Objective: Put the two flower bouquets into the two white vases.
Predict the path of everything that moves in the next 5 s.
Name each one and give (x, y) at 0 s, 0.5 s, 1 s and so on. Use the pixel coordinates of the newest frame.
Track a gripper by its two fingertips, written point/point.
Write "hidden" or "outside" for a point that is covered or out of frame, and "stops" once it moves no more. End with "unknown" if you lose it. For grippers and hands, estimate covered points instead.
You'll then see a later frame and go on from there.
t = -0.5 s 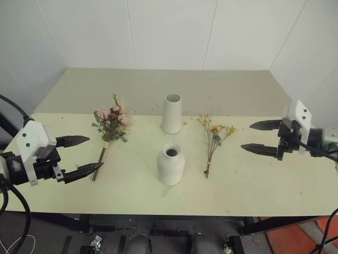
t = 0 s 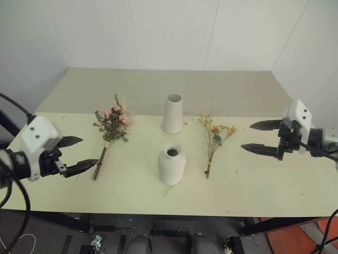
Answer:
pink rose bouquet: (110, 130) (110, 130) (109, 130) (108, 114) (119, 61) (147, 22) (164, 22) (174, 29) (177, 36) (182, 67) (181, 68)
left gripper: (83, 140)/(99, 160) (90, 143)/(102, 157) (97, 146)/(104, 154) (99, 137)/(103, 139) (116, 93)/(120, 94) (149, 56)/(154, 57) (167, 53)/(172, 54) (176, 62)/(181, 63) (177, 72)/(182, 74) (166, 78)/(180, 90) (138, 102)/(148, 123)
right gripper: (249, 126)/(241, 146) (246, 126)/(238, 146) (243, 125)/(235, 146) (240, 124)/(233, 146) (237, 123)/(229, 146) (233, 124)/(224, 146) (232, 125)/(221, 147) (231, 123)/(218, 143) (233, 124)/(220, 144) (233, 123)/(220, 142) (216, 140)/(212, 147)

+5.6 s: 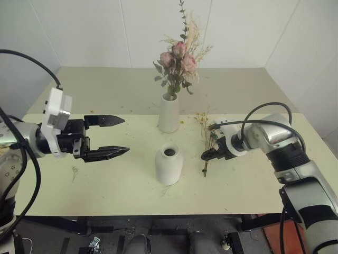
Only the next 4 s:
pink rose bouquet: (177, 67) (169, 69) (176, 66) stops
yellow wildflower bouquet: (210, 140) (195, 136) (220, 107) (208, 94) (180, 89) (153, 84) (159, 119) (161, 127) (162, 127)
left gripper: (125, 121)/(130, 149) (125, 121)/(130, 149) (126, 113)/(132, 141) (127, 114)/(132, 141) (128, 115)/(132, 142) (129, 116)/(133, 143) (128, 119)/(132, 146) (121, 127)/(126, 153) (114, 132)/(119, 158)
right gripper: (203, 154)/(201, 158) (200, 146)/(202, 149) (222, 123)/(222, 126) (210, 121)/(209, 124) (184, 125)/(183, 128) (159, 129)/(157, 132) (195, 128)/(185, 144) (226, 128)/(218, 146) (233, 129)/(226, 147)

